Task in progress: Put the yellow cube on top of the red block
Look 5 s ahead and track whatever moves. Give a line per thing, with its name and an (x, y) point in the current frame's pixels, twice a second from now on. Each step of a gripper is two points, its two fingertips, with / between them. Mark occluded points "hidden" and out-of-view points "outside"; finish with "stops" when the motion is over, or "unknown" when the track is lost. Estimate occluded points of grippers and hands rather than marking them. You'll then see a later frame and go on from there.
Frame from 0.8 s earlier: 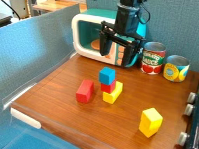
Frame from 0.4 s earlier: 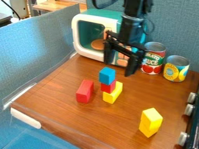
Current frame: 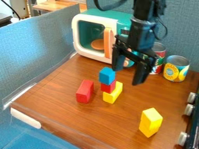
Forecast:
yellow cube: (152, 119) (152, 119) (152, 119) (152, 119) (152, 119) (151, 118) (150, 114) (140, 105) (88, 71) (79, 68) (76, 69)
black robot gripper: (117, 69)/(136, 84) (121, 92)/(137, 109) (129, 106)/(143, 126) (134, 105)/(149, 124) (138, 107)/(153, 126) (140, 111)/(152, 126) (139, 111)/(151, 122) (130, 105)/(144, 114) (75, 72)/(92, 77) (68, 69)/(83, 73) (66, 71)/(81, 74)

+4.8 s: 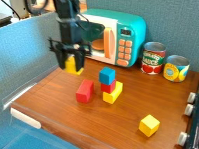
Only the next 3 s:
yellow cube: (74, 65) (80, 74) (86, 82) (83, 83) stops
black robot gripper: (63, 68)/(78, 70) (70, 76)/(85, 79) (77, 83)/(91, 87) (73, 78)/(90, 82) (72, 70)/(94, 74) (81, 67)/(103, 75) (99, 82)/(119, 94)

